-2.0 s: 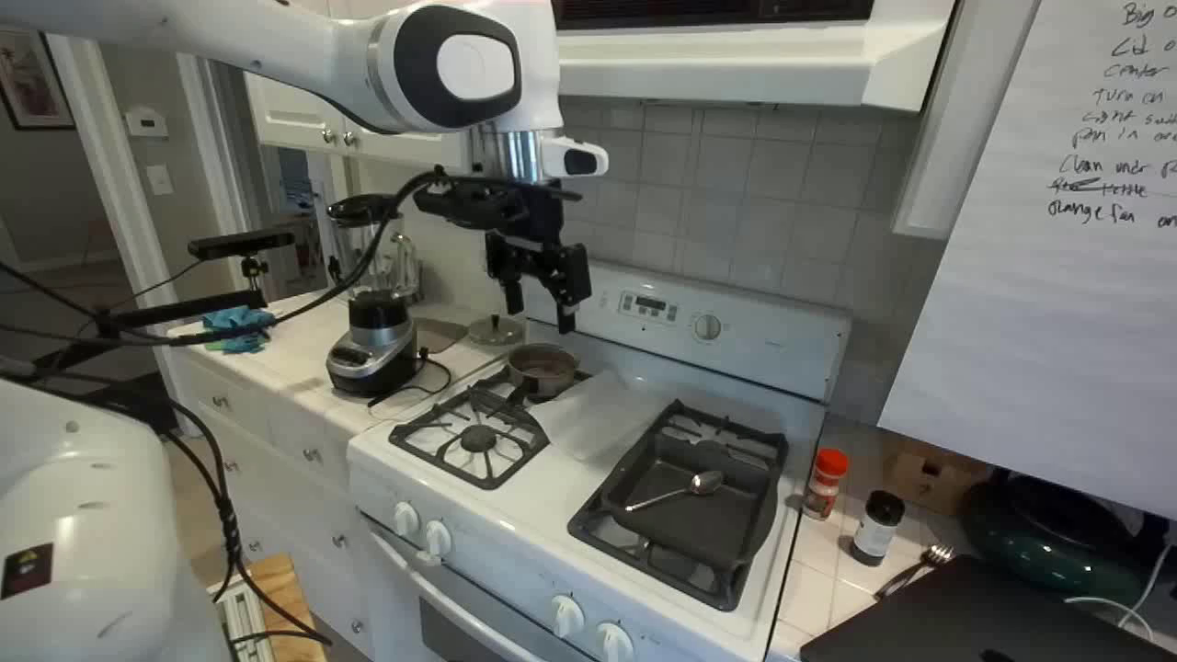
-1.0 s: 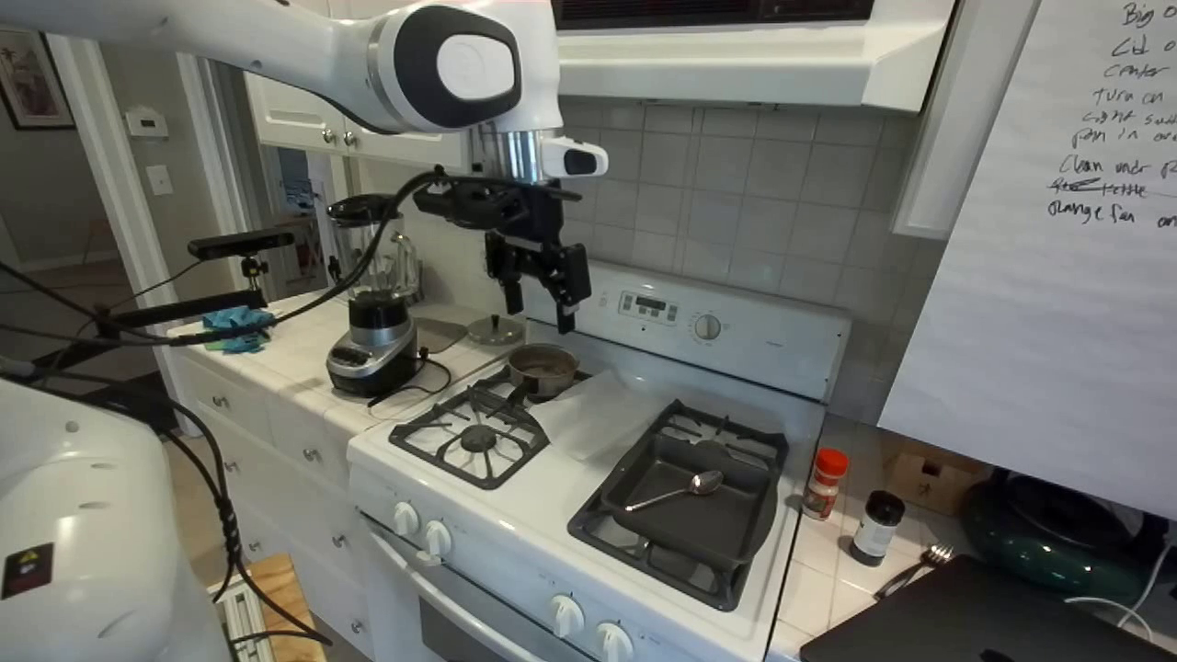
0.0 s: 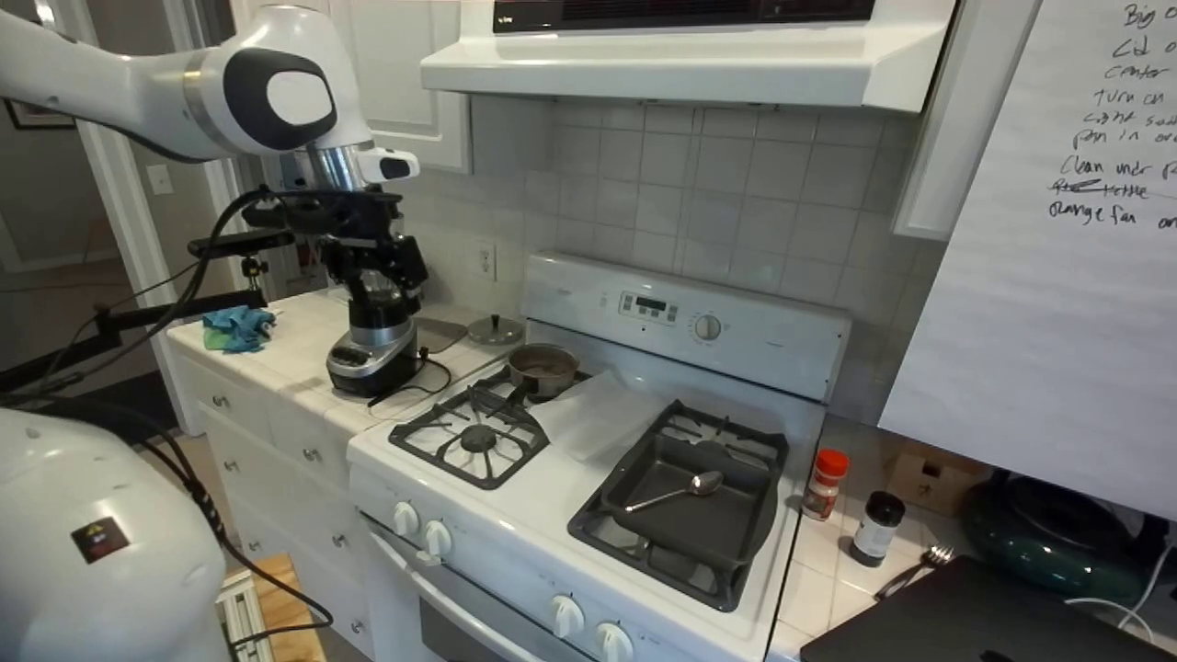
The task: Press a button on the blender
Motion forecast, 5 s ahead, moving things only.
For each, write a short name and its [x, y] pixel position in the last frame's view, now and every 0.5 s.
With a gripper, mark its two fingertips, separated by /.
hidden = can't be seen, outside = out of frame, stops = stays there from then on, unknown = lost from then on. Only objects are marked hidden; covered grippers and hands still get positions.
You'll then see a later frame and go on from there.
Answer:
gripper: [411, 312]/[364, 306] [388, 307]/[342, 301] [373, 322]/[331, 310] [359, 335]/[322, 320] [359, 334]/[322, 319] [356, 341]/[326, 329] [354, 343]/[343, 339] [361, 339]/[361, 339] [361, 351]/[361, 351] stops

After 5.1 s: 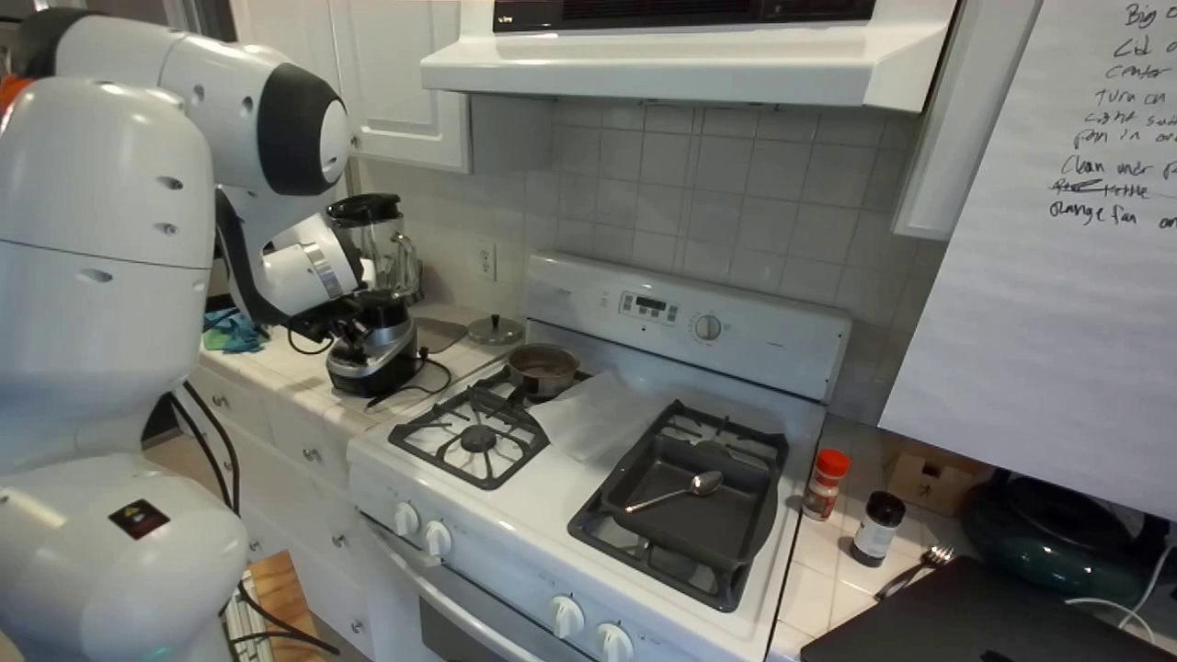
gripper: [359, 352]/[359, 352] [356, 346]/[355, 346] [359, 350]/[359, 350] [365, 357]/[364, 357] [364, 358]/[364, 358] [364, 359]/[363, 359] [364, 359]/[363, 359] [363, 359]/[362, 359] [349, 347]/[348, 347] [356, 325]/[347, 323] [348, 299]/[321, 291]

